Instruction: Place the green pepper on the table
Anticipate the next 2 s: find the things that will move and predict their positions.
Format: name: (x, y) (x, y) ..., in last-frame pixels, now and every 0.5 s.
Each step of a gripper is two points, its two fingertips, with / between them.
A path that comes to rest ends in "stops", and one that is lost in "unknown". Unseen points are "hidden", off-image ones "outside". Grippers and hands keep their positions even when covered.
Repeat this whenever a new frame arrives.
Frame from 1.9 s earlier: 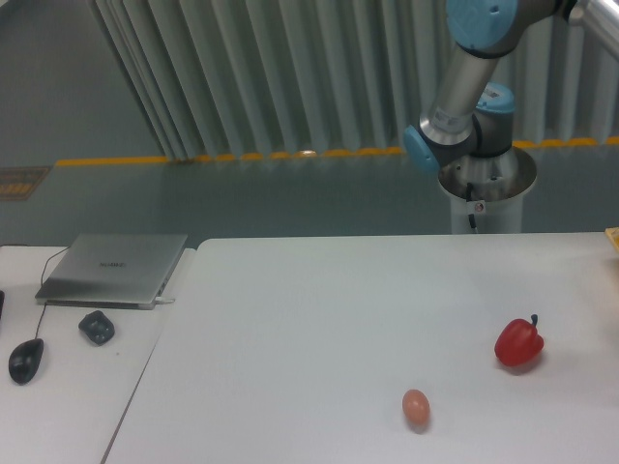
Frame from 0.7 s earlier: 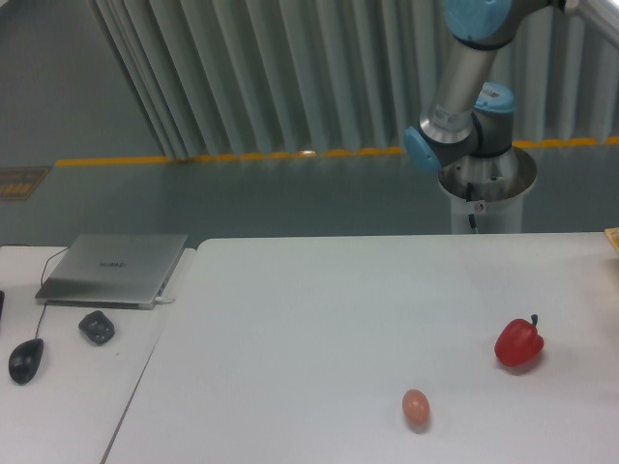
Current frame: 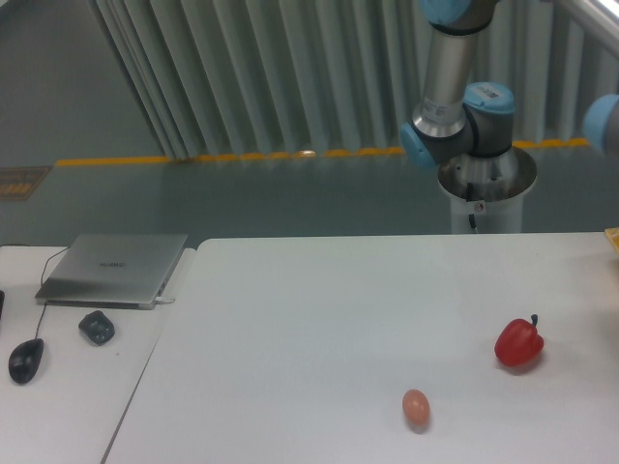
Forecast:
green pepper: hidden (600, 342) (561, 379) (542, 396) (538, 401)
gripper: outside outside/(610, 335) (580, 390)/(570, 364) (556, 408)/(544, 369) (559, 374)/(541, 332)

